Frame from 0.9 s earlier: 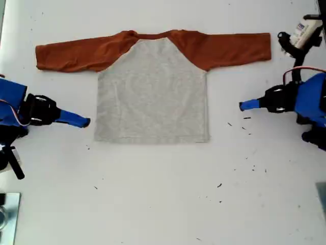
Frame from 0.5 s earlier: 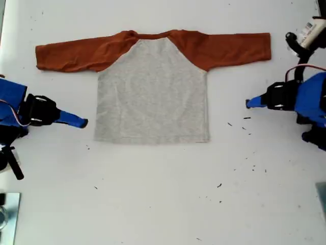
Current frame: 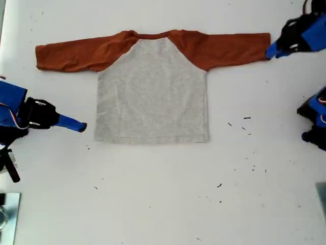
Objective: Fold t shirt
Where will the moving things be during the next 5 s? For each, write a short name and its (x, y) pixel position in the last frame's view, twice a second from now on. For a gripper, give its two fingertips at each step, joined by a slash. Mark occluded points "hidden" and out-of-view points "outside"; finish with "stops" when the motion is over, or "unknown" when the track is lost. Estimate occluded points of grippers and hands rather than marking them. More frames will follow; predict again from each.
gray and orange shirt: (152, 80) (152, 80) (160, 77) (158, 79) (152, 82) (152, 82) (152, 82) (152, 82) (152, 82) (154, 82) (158, 85)
robot's left gripper: (83, 131)/(83, 131) (83, 131)/(83, 131) (83, 131)/(83, 131) (83, 129)/(83, 129) (83, 129)/(84, 129) (85, 123)/(85, 123) (71, 80)/(71, 80) (35, 45)/(40, 37) (45, 67)/(53, 57) (54, 61)/(54, 61) (104, 52)/(104, 52)
robot's right gripper: (276, 53)/(271, 53) (289, 21)/(264, 23) (273, 38)/(269, 39) (253, 31)/(250, 32) (202, 53)/(193, 59) (246, 88)/(243, 88) (247, 95)/(245, 95) (251, 95)/(249, 96) stops

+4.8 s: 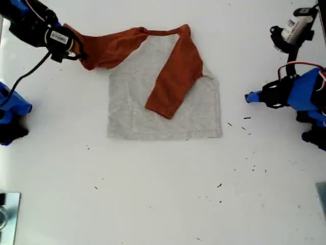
gray and orange shirt: (155, 82) (163, 88) (164, 89) (164, 89) (164, 89) (164, 89) (165, 107) (157, 95) (147, 72) stops
robot's left gripper: (68, 45)/(68, 45) (156, 80)/(170, 79) (114, 74)/(118, 74) (81, 94)/(84, 93) (104, 130)/(120, 130) (111, 132)/(119, 131) (122, 141)/(122, 142) (116, 131)/(116, 131) (82, 53)/(92, 43) (84, 81)/(85, 80) (86, 119)/(88, 119)
robot's right gripper: (250, 95)/(248, 96) (251, 96)/(249, 97) (251, 96)/(249, 97) (254, 93)/(251, 94) (229, 109)/(207, 115) (219, 120)/(206, 123) (215, 121)/(213, 121) (211, 107)/(209, 107) (232, 43)/(218, 38) (246, 74)/(237, 73) (254, 104)/(252, 104)

